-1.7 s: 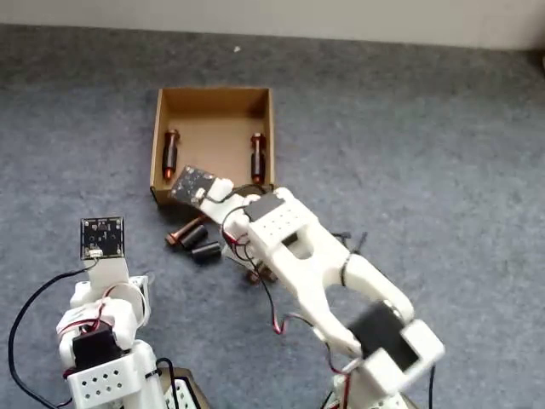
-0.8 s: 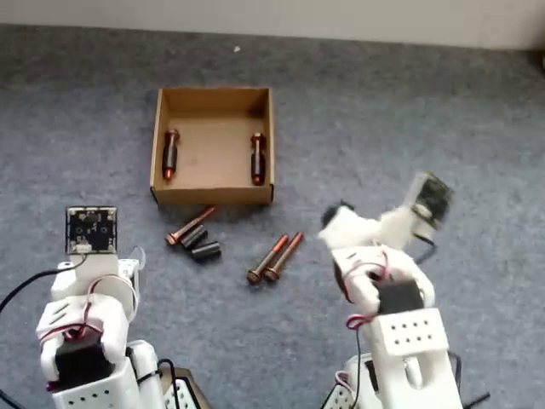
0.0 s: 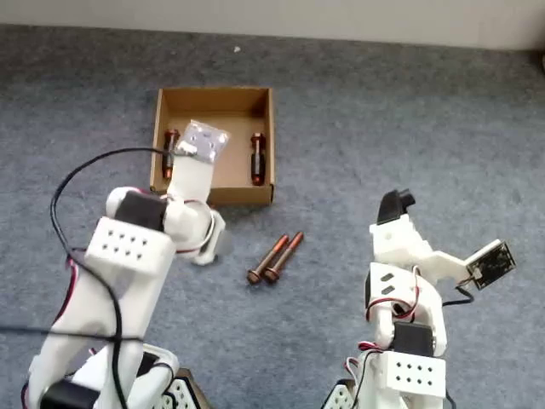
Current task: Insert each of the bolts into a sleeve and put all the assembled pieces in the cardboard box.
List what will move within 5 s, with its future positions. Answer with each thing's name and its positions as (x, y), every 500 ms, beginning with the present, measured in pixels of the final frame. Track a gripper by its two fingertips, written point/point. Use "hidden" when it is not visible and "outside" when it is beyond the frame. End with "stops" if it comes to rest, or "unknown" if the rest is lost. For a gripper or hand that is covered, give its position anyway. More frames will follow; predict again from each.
copper bolt: hidden (190, 227) (190, 226) (189, 225) (188, 224) (190, 225) (190, 228) (175, 236) (155, 257) (154, 273) (153, 275)
black sleeve: hidden hidden (191, 237) (190, 236) (190, 235) (191, 236) (207, 244) (229, 256) stops
black sleeve: hidden (206, 251) (206, 248) (205, 246) (204, 245) (205, 245) (220, 253) (242, 265) stops
left gripper: (170, 234)/(227, 245) (168, 253)/(219, 249) (163, 247)/(209, 233) (154, 235)/(200, 220) (159, 224)/(207, 218) (180, 217)/(211, 221) (190, 213)/(206, 221) (171, 216)/(183, 217) (137, 237)/(149, 231) (129, 253)/(143, 246) (121, 243)/(140, 242)

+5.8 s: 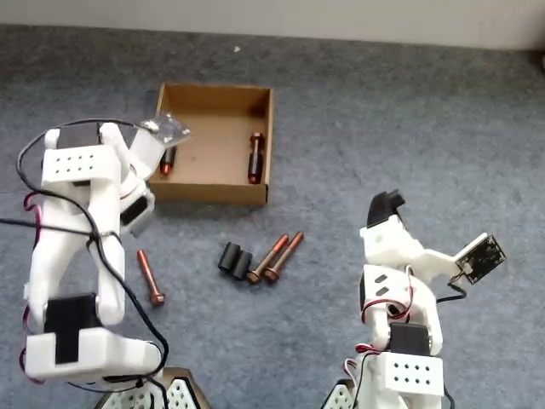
copper bolt: (151, 278) (151, 278) (151, 278) (155, 276) (165, 263) (171, 250) (173, 251) (174, 247) (175, 236) hidden hidden
black sleeve: (393, 201) (393, 201) (393, 201) (393, 201) (393, 201) (393, 201) (393, 201) (393, 201) (393, 201) (390, 200) (336, 215)
left gripper: (106, 228)/(135, 237) (117, 252)/(142, 276) (127, 275)/(150, 314) (141, 277)/(157, 319) (158, 254)/(169, 293) (167, 228)/(184, 262) (170, 224)/(186, 262) (177, 226)/(184, 255) (182, 228)/(185, 243) (178, 219)/(184, 231) (176, 195)/(187, 203)
right gripper: (381, 194)/(394, 205) (381, 194)/(394, 205) (381, 194)/(394, 205) (381, 194)/(394, 205) (381, 194)/(394, 205) (381, 194)/(394, 205) (381, 194)/(394, 205) (381, 194)/(394, 205) (381, 194)/(394, 205) (379, 195)/(393, 205) (325, 214)/(344, 218)

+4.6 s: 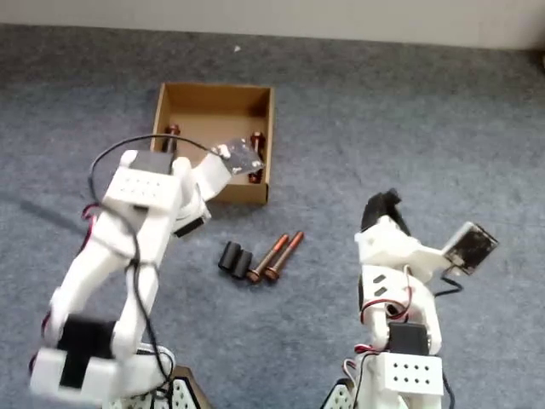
copper bolt: hidden hidden hidden (192, 196) (214, 205) (221, 211) (215, 209) (216, 208) (227, 221) (258, 230) (278, 227)
black sleeve: (389, 200) (323, 219) (295, 229) (270, 239) (250, 237) (237, 228) (231, 229) (227, 230) (230, 229) (257, 229) (276, 226)
left gripper: (177, 216)/(184, 228) (175, 189)/(187, 197) (176, 190)/(193, 194) (182, 192)/(203, 194) (204, 200)/(227, 202) (209, 205)/(233, 208) (202, 203)/(228, 204) (202, 201)/(228, 202) (195, 201)/(235, 208) (162, 210)/(210, 218) (140, 236)/(189, 242)
right gripper: (378, 195)/(393, 205) (312, 219)/(331, 222) (284, 232)/(304, 229) (258, 243)/(278, 235) (239, 243)/(257, 228) (226, 236)/(242, 214) (221, 237)/(237, 217) (218, 239)/(234, 221) (222, 238)/(238, 218) (246, 234)/(265, 218) (264, 228)/(284, 218)

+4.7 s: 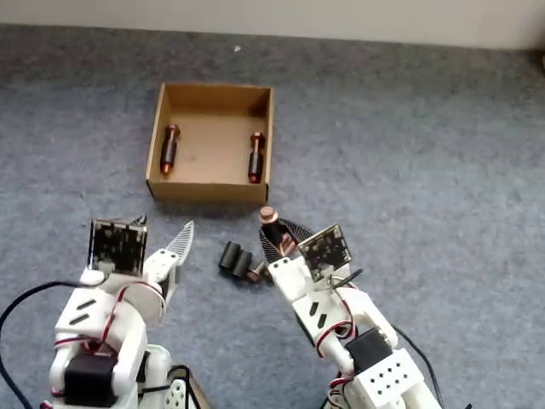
copper bolt: (276, 231) (280, 224) (256, 172) (243, 128) (233, 158) (191, 164) stops
black sleeve: (273, 229) (278, 224) (255, 170) (241, 127) (233, 148) (190, 163) stops
assembled bolt and sleeve: (255, 158) (255, 158) (255, 158) hidden hidden (242, 158) stops
left gripper: (145, 216)/(192, 222) (136, 249)/(187, 256) (123, 254)/(175, 257) (119, 249)/(170, 253) (119, 245)/(169, 248) stops
right gripper: (261, 232)/(280, 220) (267, 226)/(287, 216) (243, 175)/(264, 167) (230, 133)/(251, 126) (229, 136)/(260, 135) (239, 160)/(277, 152) (238, 235)/(276, 227) (233, 267)/(267, 263) (229, 273)/(260, 273) (232, 272)/(259, 274) (235, 267)/(252, 270)

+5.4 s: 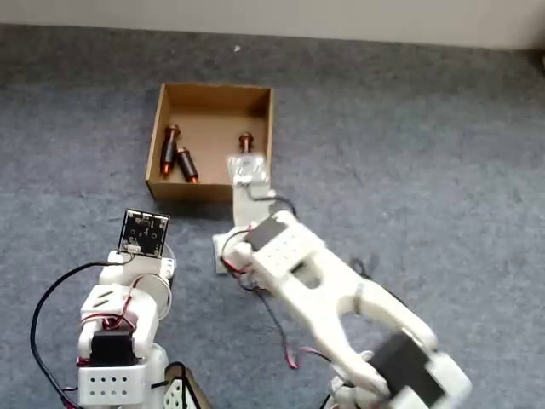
copper bolt: hidden (273, 262) (273, 262) (273, 262) (273, 262) (273, 262) (271, 261) (269, 260) (246, 248) (229, 235) (225, 230)
copper bolt: hidden (287, 261) (287, 261) (287, 261) (287, 261) (287, 261) (285, 258) (284, 256) (252, 249) (242, 247) (242, 245)
left gripper: (119, 245)/(169, 248) (119, 245)/(169, 248) (126, 244)/(173, 255) (155, 233)/(192, 256) (209, 241)/(240, 271) (247, 239)/(282, 257) (255, 240)/(285, 255) (262, 241)/(288, 252) (251, 232)/(271, 241) (228, 227)/(254, 241) (225, 225)/(250, 241)
right gripper: (234, 262)/(251, 265) (294, 254)/(312, 256) (330, 245)/(347, 249) (348, 233)/(364, 241) (377, 225)/(392, 234) (383, 226)/(398, 236) stops

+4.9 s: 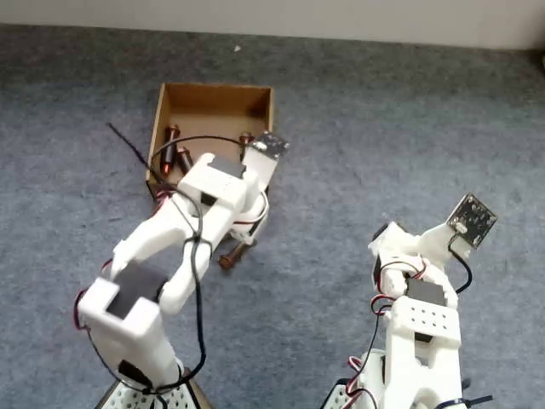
copper bolt: (227, 232) (217, 225) (209, 227) (200, 229) (194, 234) (198, 253) (201, 265) (201, 265) (201, 265) (201, 265) (203, 260)
copper bolt: (242, 247) (241, 236) (236, 234) (231, 231) (227, 229) (227, 229) (227, 229) (227, 229) (227, 229) hidden hidden
left gripper: (225, 227)/(252, 244) (224, 220)/(243, 230) (210, 220)/(227, 226) (197, 220)/(212, 222) (185, 223)/(203, 218) (183, 238)/(220, 211) (182, 245)/(225, 216) (184, 241)/(212, 239) (185, 236)/(199, 262) (194, 244)/(196, 272) (208, 256)/(204, 267)

